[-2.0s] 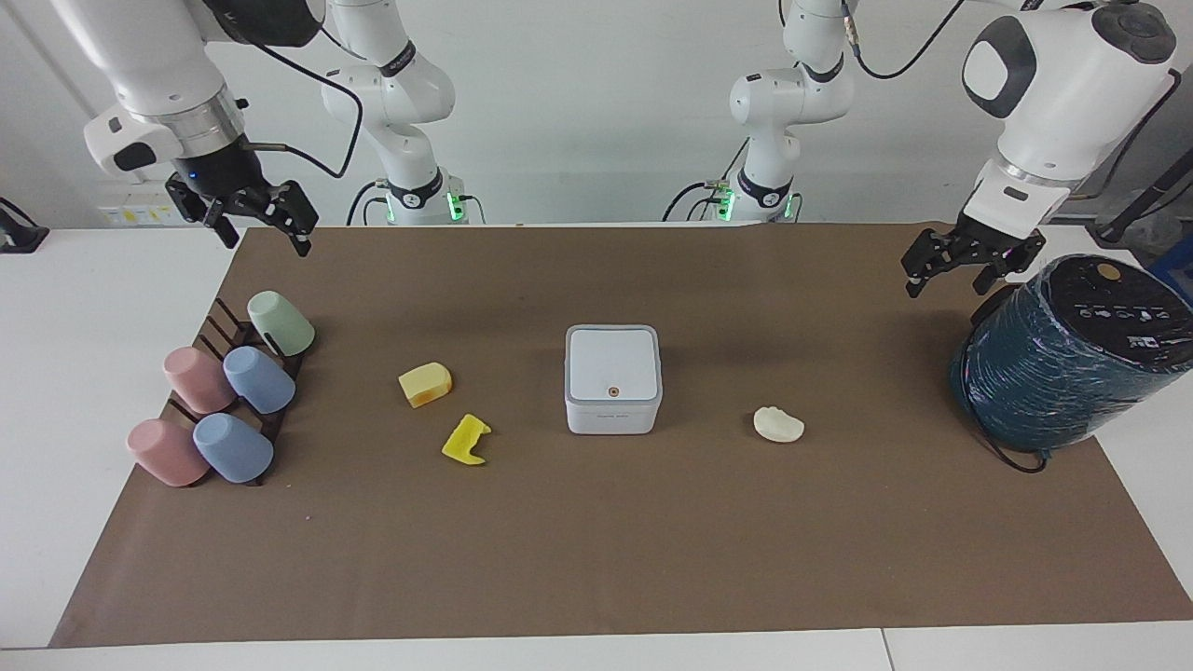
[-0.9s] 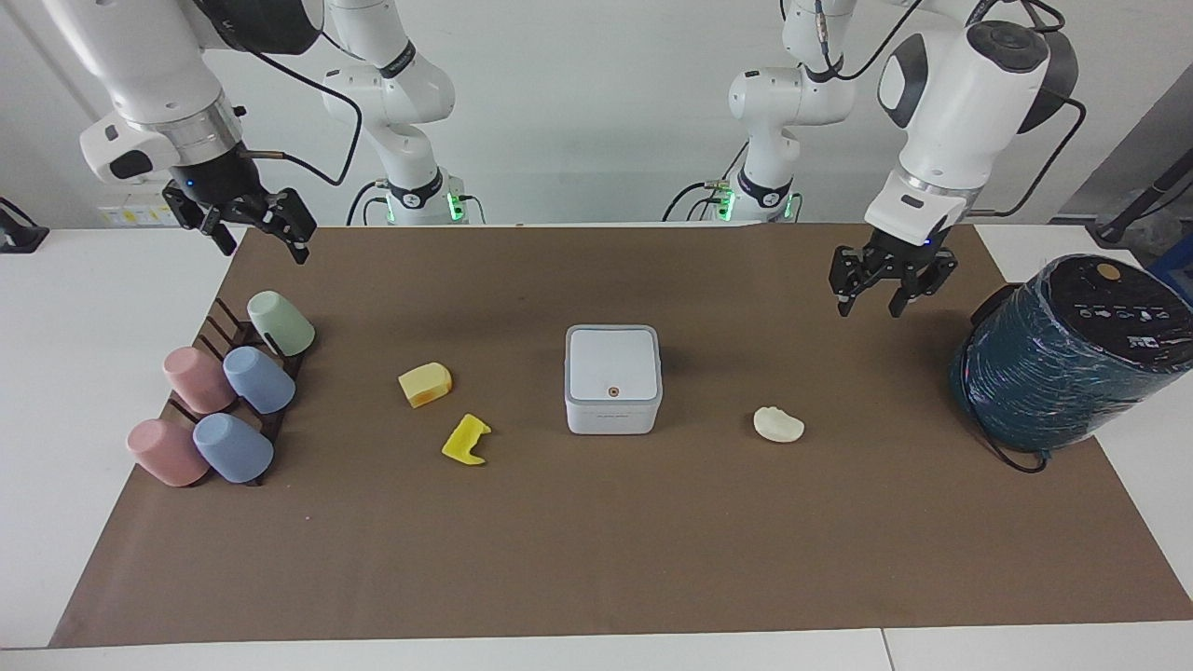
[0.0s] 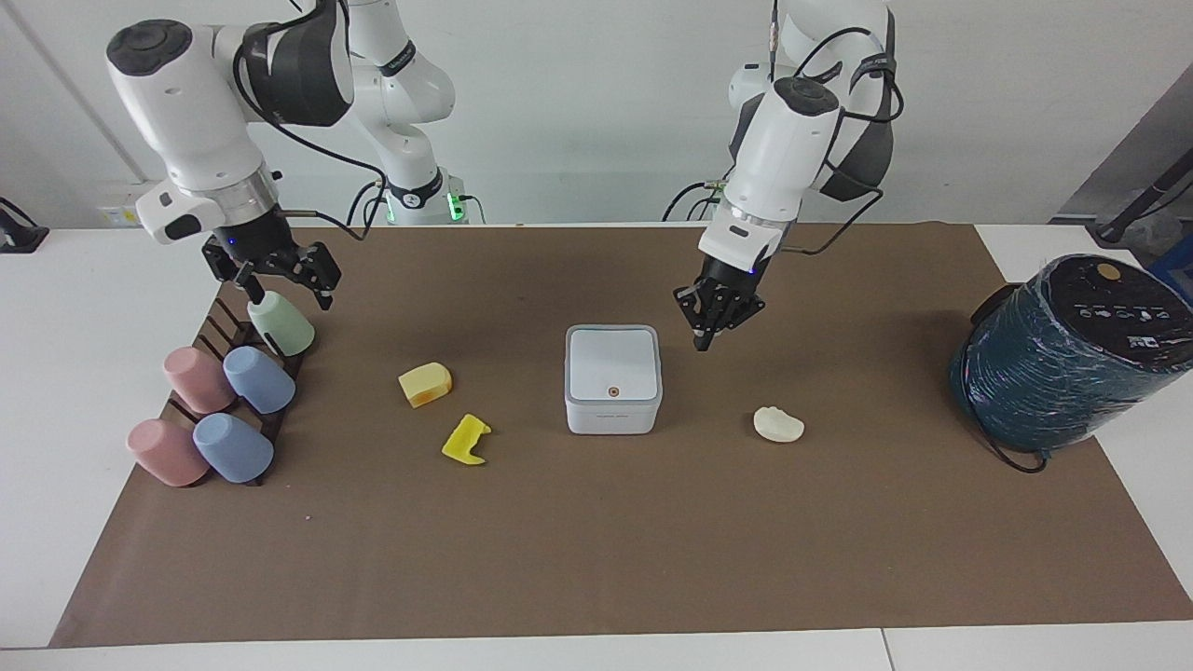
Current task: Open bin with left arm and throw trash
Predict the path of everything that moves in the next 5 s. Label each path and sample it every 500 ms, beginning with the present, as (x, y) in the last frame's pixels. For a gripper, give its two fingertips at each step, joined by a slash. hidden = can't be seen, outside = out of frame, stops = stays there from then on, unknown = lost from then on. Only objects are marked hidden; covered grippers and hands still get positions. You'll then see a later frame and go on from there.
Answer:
yellow-orange sponge chunk: (425, 384) (425, 384) (426, 384) (428, 385) (429, 382) (422, 352) (428, 342) (582, 366) (626, 383) stops
robot's left gripper: (701, 348)/(701, 348) (644, 373)/(645, 373) (619, 390)/(619, 390) (615, 398)/(615, 398) (614, 399)/(615, 399) (678, 405)/(681, 405) (740, 424)/(755, 420) (766, 428)/(813, 421) (777, 446)/(823, 440) (772, 443)/(793, 440) (767, 433)/(773, 432)
robot's right gripper: (262, 301)/(325, 307) (337, 371)/(393, 371) (385, 384)/(436, 381) (411, 386)/(433, 385) (419, 376)/(425, 376) (425, 337)/(431, 337) (516, 329)/(522, 329) (590, 364)/(595, 365) (597, 368)/(619, 370) (549, 359)/(601, 359) (414, 411)/(472, 403)

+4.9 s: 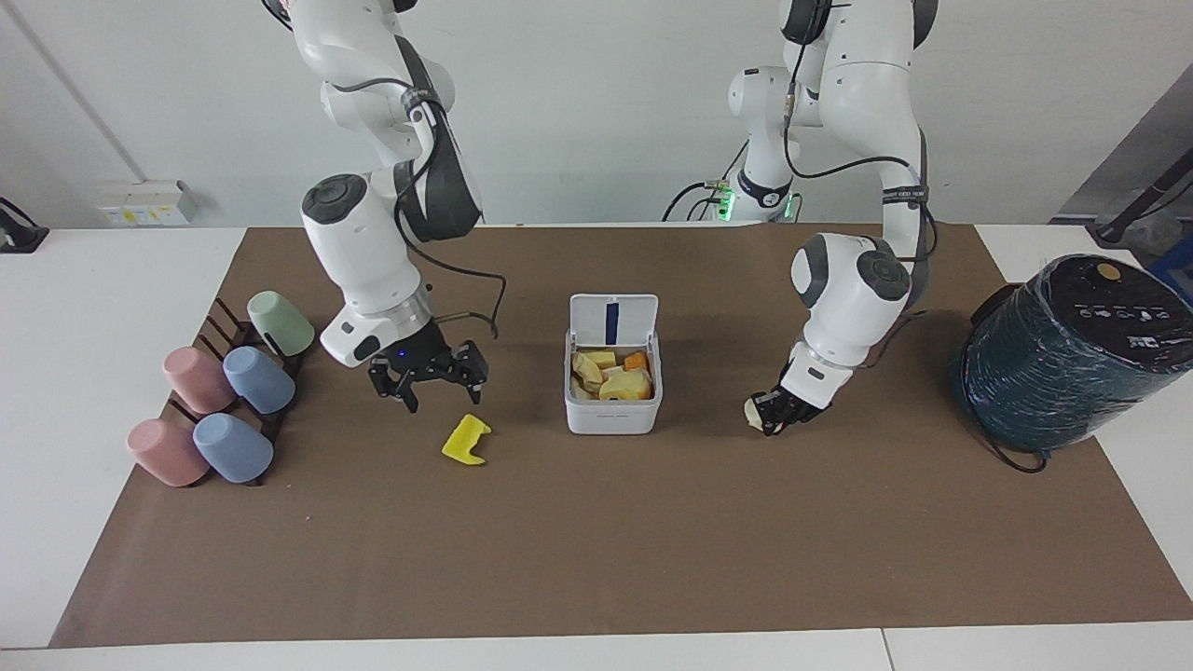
bright yellow curved scrap: (466, 440) (466, 440) (460, 433) (438, 401) (435, 386) (536, 375) (591, 380) stops
off-white oval scrap: (764, 414) (751, 405) (685, 376) (637, 361) (621, 357) stops
robot's left gripper: (767, 433)/(774, 433) (735, 415)/(741, 414) (634, 366)/(640, 366) (615, 362)/(660, 357) (741, 386)/(787, 375) (877, 346)/(928, 339) (903, 283)/(961, 277) (906, 276)/(971, 270) stops
robot's right gripper: (421, 403)/(479, 396) (436, 455)/(487, 446) (455, 454)/(466, 452) (409, 420)/(411, 420) (513, 375)/(515, 375) (582, 370)/(592, 371) (579, 375)/(617, 379) (508, 360)/(564, 362) (351, 331)/(417, 336) (261, 257)/(329, 264) (249, 251)/(317, 259)

